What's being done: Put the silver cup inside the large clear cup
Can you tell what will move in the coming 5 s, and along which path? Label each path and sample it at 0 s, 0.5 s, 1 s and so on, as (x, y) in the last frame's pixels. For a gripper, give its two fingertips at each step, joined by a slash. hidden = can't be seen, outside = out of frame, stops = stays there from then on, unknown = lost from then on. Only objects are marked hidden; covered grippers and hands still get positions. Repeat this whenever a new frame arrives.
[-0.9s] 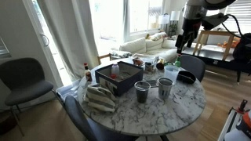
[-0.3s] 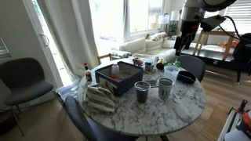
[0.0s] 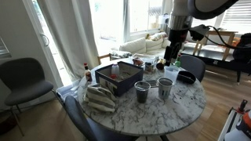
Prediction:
silver cup: (165, 88) (165, 88) (165, 88) (165, 88) (165, 88) (165, 88) (164, 88) (160, 82) (156, 76) (161, 51) (166, 48)
gripper: (174, 59)/(167, 66) (160, 67)/(156, 75) (166, 64)/(159, 69) (173, 67)/(166, 71) (176, 72)/(169, 76) (176, 80)/(170, 83) (171, 84)/(170, 84) (166, 79)/(166, 79) (163, 75)/(163, 75) (167, 48)/(167, 48) (173, 46)/(172, 46)

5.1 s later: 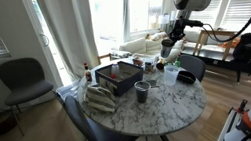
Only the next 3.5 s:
silver cup: (166, 48) (174, 51) (178, 56) (176, 58) (174, 59) (173, 61) (171, 64) (170, 67)
gripper: (173, 46)/(173, 46) (181, 47)/(181, 47) (186, 51)/(185, 51) (184, 54)/(184, 54) (180, 55)/(180, 55) (180, 57)/(180, 57) (180, 61)/(179, 61) (178, 63)/(176, 63)

